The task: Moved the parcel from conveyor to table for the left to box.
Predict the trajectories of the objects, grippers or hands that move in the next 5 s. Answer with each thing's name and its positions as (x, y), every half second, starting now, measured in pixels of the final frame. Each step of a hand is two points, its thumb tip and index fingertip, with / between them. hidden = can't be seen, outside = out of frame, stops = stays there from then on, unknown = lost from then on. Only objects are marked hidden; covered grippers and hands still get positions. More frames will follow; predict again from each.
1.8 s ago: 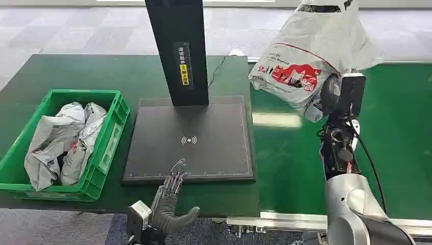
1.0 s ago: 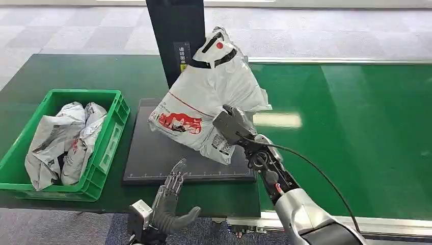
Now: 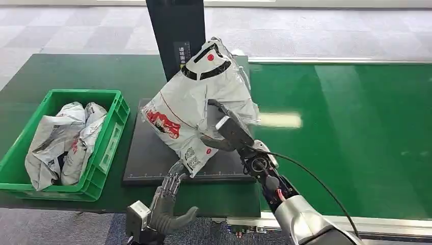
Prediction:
white plastic parcel with red and black print: (200, 108) (213, 122) (218, 127) (218, 127) (218, 127) (218, 130) (218, 132) (217, 130) (216, 122) (195, 112) (144, 102)
left robot hand: (196, 208)/(182, 161) (194, 209)/(180, 161) (194, 210)/(180, 161) (195, 175)/(179, 127) (213, 152)/(201, 107) (224, 154)/(233, 116) (226, 164)/(244, 136) (225, 164)/(234, 145) (221, 152)/(227, 136) (194, 143)/(194, 127) (137, 150)/(119, 130)
right robot hand: (202, 138)/(210, 102) (220, 154)/(237, 107) (240, 164)/(264, 116) (244, 168)/(273, 120) (246, 167)/(276, 120) (248, 167)/(278, 120) (249, 168)/(279, 120) (249, 169)/(278, 119) (250, 170)/(280, 121) (256, 176)/(288, 130) (267, 190)/(303, 146)

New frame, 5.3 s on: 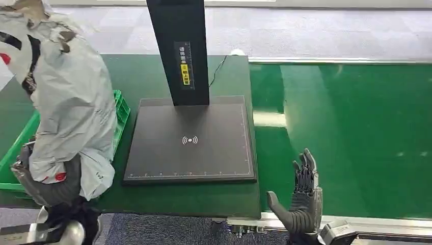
white plastic parcel with red and black print: (62, 99) (20, 106) (9, 98) (4, 86) (15, 86) (40, 94) (61, 100) (65, 103) (69, 105) (74, 107) (74, 107)
left robot hand: (73, 156)/(36, 137) (23, 142)/(1, 135) (10, 132)/(0, 125) (9, 127)/(0, 113) (20, 117)/(7, 103) (49, 113)/(35, 100) (79, 119)/(70, 100) (88, 120)/(71, 91) (88, 115)/(47, 79) (79, 119)/(24, 81) (84, 147)/(22, 111)
right robot hand: (270, 193)/(306, 150) (273, 193)/(309, 150) (273, 192)/(309, 150) (272, 191)/(308, 148) (270, 189)/(306, 146) (268, 187)/(303, 143) (266, 184)/(300, 141) stops

